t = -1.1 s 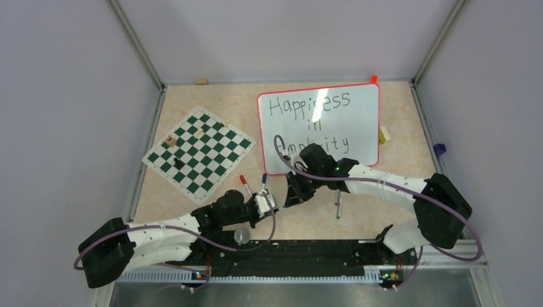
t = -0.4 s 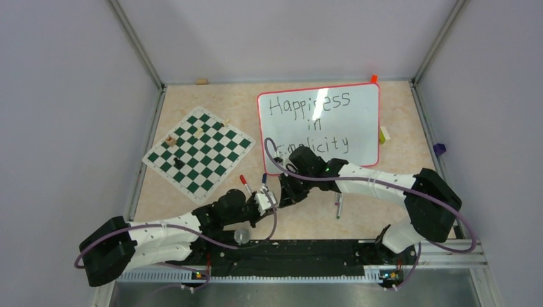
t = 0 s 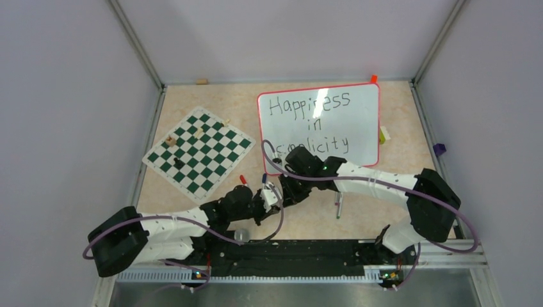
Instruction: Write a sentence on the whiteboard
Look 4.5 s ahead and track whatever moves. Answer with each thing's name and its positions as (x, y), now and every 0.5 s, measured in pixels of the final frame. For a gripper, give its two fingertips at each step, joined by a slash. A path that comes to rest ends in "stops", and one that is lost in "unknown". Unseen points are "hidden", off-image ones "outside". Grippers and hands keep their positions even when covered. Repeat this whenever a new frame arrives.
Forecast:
robot's left gripper: (279, 209)/(279, 209) (282, 209)/(282, 209) (282, 207)/(282, 207) (263, 175)/(278, 187) (235, 169)/(254, 173) (203, 160)/(222, 157) (186, 158)/(203, 153) (184, 150)/(202, 146) stops
robot's right gripper: (284, 205)/(285, 204) (285, 205)/(287, 204) (285, 203)/(286, 203) (292, 197)/(295, 196) (306, 166)/(329, 164) (356, 163)/(382, 165) (369, 152)/(394, 155) (367, 151)/(392, 155) (366, 142)/(391, 145) (365, 142)/(391, 145)

